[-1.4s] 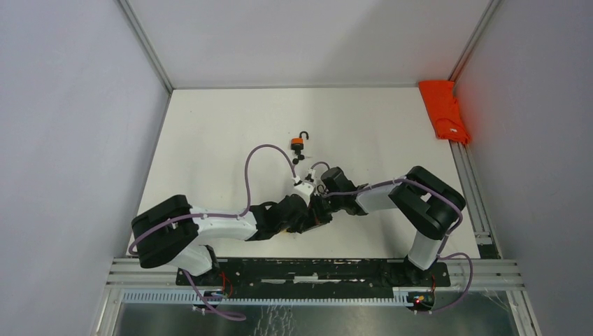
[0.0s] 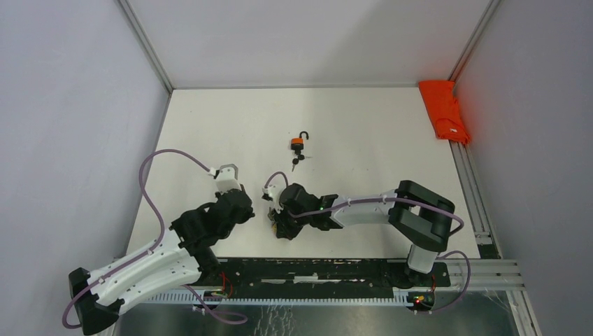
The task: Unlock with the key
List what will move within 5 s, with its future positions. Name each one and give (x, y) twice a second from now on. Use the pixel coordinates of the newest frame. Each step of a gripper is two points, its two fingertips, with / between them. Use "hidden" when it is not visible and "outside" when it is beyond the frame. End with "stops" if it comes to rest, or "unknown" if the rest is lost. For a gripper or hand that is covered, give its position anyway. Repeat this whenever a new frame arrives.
yellow padlock: (275, 223) (278, 220) (281, 218) (283, 215) (291, 218) (293, 219) (300, 219) (305, 219) stops
yellow padlock's black-headed keys: hidden hidden hidden (272, 223) (282, 229) (290, 232) (305, 229) (317, 224) (319, 223) stops
robot's left gripper: (250, 200)/(250, 200) (251, 200)/(251, 200) (261, 203)/(261, 203) (266, 212)/(266, 212) (281, 215)/(281, 215) (291, 226)/(291, 226) (295, 220)/(295, 220) (311, 219)/(311, 219) (295, 213)/(295, 213) (295, 217)/(295, 217) (300, 222)/(300, 222)
robot's right gripper: (278, 234)/(278, 234) (294, 216)/(294, 216) (303, 214)/(303, 214) (295, 228)/(295, 228) (310, 210)/(310, 210) (319, 216)/(319, 216) (314, 231)/(318, 228) (323, 227)/(328, 224) (328, 220)/(332, 218) (327, 214)/(331, 211) (328, 212)/(332, 208)

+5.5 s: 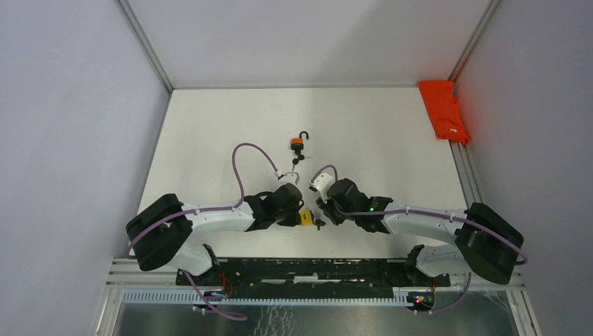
yellow padlock: (305, 217) (300, 213) (299, 211) (299, 211) (298, 211) (296, 208) (296, 206) (294, 208) (292, 211) stops
yellow padlock's black-headed keys: (319, 222) (314, 214) (312, 213) (312, 213) hidden hidden (309, 208) (305, 215) (298, 223) (295, 226) (301, 221)
robot's left gripper: (299, 218)/(299, 218) (295, 211)/(295, 211) (296, 208)/(296, 208) (295, 209)/(295, 209) (296, 209)/(296, 209) (294, 206)/(294, 206) (293, 205)/(293, 205) (291, 207)/(291, 207) (291, 208)/(291, 208) (297, 206)/(297, 206) (297, 206)/(297, 206)
robot's right gripper: (325, 213)/(328, 209) (318, 215)/(320, 211) (316, 213)/(320, 207) (310, 212)/(315, 205) (311, 211)/(315, 205) (309, 205)/(310, 204) (309, 205)/(310, 204) (305, 209)/(306, 208) (302, 220)/(303, 220) (297, 225)/(298, 224) (304, 212)/(306, 211)

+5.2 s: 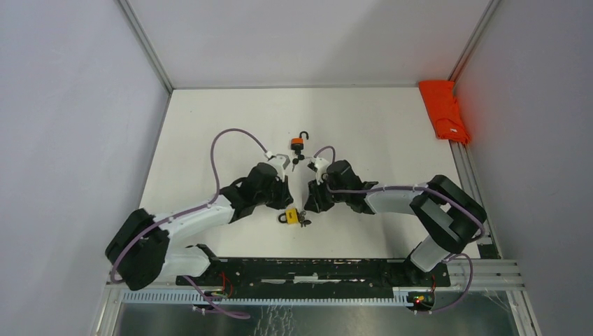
yellow padlock: (289, 216) (289, 216) (289, 218) (291, 219) (294, 222) (302, 224) (316, 221) (318, 208) (317, 211) stops
yellow padlock's black-headed keys: (304, 219) (304, 219) (304, 222) (305, 223) (308, 225) (316, 226) (329, 227) hidden hidden hidden hidden
robot's left gripper: (291, 199)/(292, 199) (259, 173)/(272, 172) (240, 181)/(254, 178) (236, 185)/(250, 183) (241, 191)/(254, 189) (247, 195)/(260, 194) (270, 194)/(280, 194) (301, 196)/(307, 197) (314, 197)/(319, 200) (314, 205)/(318, 208) (314, 207)/(318, 210)
robot's right gripper: (305, 207)/(309, 205) (306, 206)/(314, 196) (293, 215)/(302, 202) (287, 215)/(297, 204) (288, 219)/(298, 210) (292, 219)/(301, 212) (314, 217)/(323, 210) (313, 205)/(323, 197) (312, 208)/(320, 197) (313, 212)/(320, 201) (312, 214)/(318, 202)

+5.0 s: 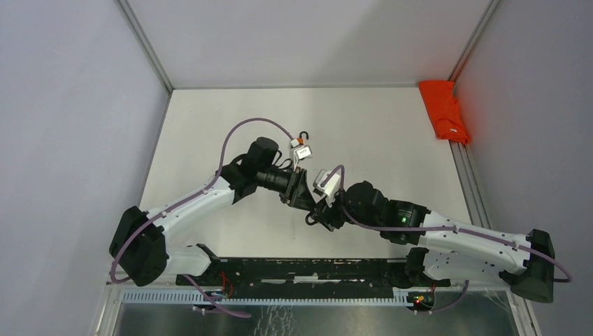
yellow padlock: (316, 215) (315, 215) (314, 217) (314, 221) (314, 223) (310, 231) (316, 226) (322, 222) stops
robot's left gripper: (314, 207)/(318, 210) (314, 207)/(318, 210) (314, 216)/(314, 216) (314, 216)/(314, 216) (318, 211)/(318, 211) (307, 229)/(307, 229) (314, 221)/(314, 221) (319, 219)/(319, 219) stops
robot's right gripper: (312, 214)/(318, 202) (312, 211)/(319, 199) (309, 216)/(316, 204) (310, 215)/(316, 204) (319, 202)/(328, 191) (333, 195)/(336, 192) (333, 232)/(333, 232) (329, 230)/(329, 230) (328, 225)/(328, 225) stops

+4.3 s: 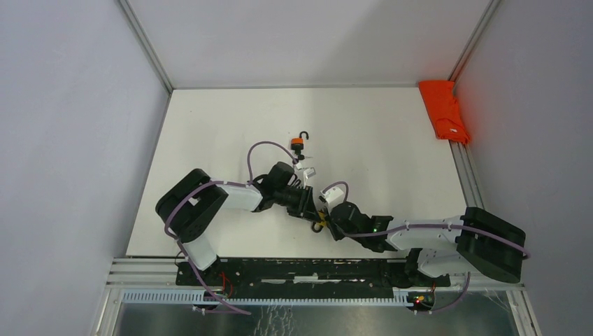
yellow padlock's black-headed keys: hidden hidden hidden hidden hidden hidden hidden hidden hidden (341, 211) (334, 225)
robot's left gripper: (316, 220)/(320, 221) (316, 220)/(320, 221) (318, 220)/(323, 221) (322, 221)/(326, 222) (330, 221)/(335, 222) (326, 226)/(331, 228) (320, 224)/(327, 226) (314, 222)/(321, 226) (323, 225)/(329, 228) (317, 221)/(322, 226) (317, 227)/(317, 235)
robot's right gripper: (327, 224)/(327, 224) (325, 224)/(325, 224) (326, 224)/(326, 224) (329, 225)/(329, 225) (332, 225)/(332, 225) (331, 225)/(331, 225) (326, 227)/(326, 227) (327, 228)/(327, 228) (334, 224)/(334, 224) (348, 196)/(350, 195) (338, 195)/(339, 193)

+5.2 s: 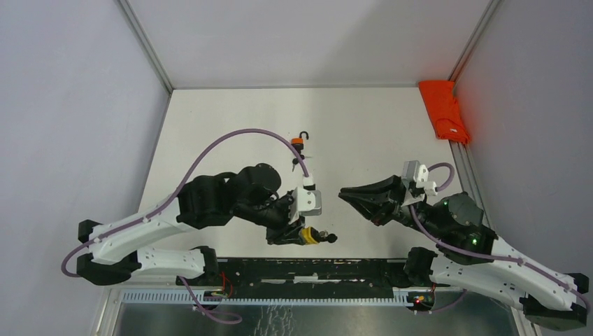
yellow padlock: (305, 237) (291, 233) (292, 234) (293, 234) (295, 233) (294, 231) (292, 228) (287, 228) (283, 217) (282, 205) (283, 206)
yellow padlock's black-headed keys: (327, 238) (317, 234) (317, 235) (317, 235) (318, 235) (317, 232) (314, 229) (307, 229) (300, 217) (296, 207) hidden
robot's left gripper: (305, 234)/(306, 242) (294, 231)/(294, 239) (294, 231)/(294, 240) (295, 232)/(294, 240) (297, 231)/(296, 239) (296, 229)/(296, 238) (294, 225)/(294, 233) (289, 225)/(290, 234) (283, 211)/(285, 219) (277, 205)/(281, 211) (279, 193)/(283, 198)
robot's right gripper: (337, 192)/(338, 190) (315, 211)/(315, 207) (317, 219)/(317, 214) (317, 231)/(316, 224) (313, 233)/(312, 225) (310, 228)/(310, 228) (308, 225)/(308, 225) (298, 228)/(298, 228) (294, 219)/(294, 219) (289, 209)/(289, 209) (290, 193)/(290, 193)

